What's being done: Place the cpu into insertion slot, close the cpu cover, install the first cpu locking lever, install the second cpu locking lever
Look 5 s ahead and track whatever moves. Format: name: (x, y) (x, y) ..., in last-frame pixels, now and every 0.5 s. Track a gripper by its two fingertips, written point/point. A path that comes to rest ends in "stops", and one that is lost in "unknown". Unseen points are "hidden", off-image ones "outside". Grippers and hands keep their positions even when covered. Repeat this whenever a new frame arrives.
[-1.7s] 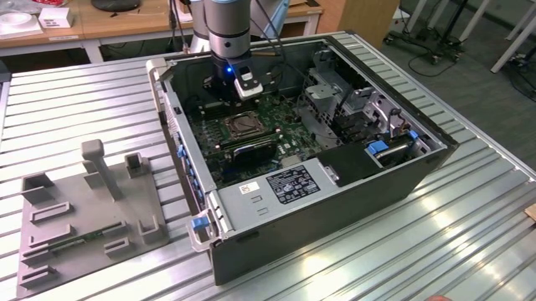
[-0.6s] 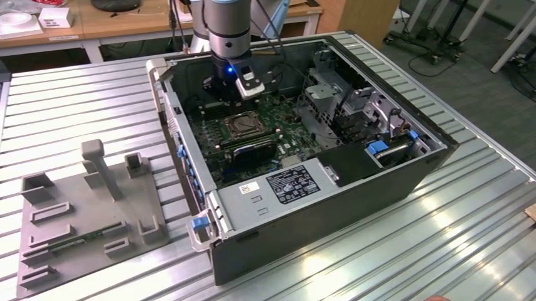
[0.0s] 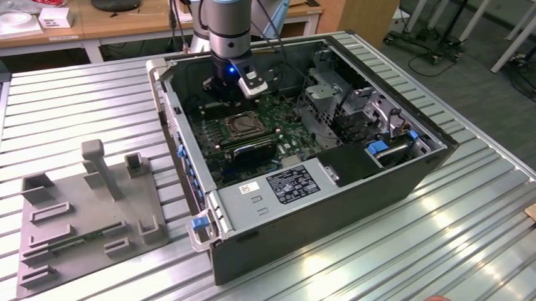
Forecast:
gripper: (234, 113)/(234, 113) (234, 113)/(234, 113) (236, 113)/(236, 113) (240, 112)/(240, 112) (242, 114)/(242, 114) (243, 116)/(243, 116) (243, 117)/(243, 117) (243, 117)/(243, 117) (244, 118)/(244, 118) stops

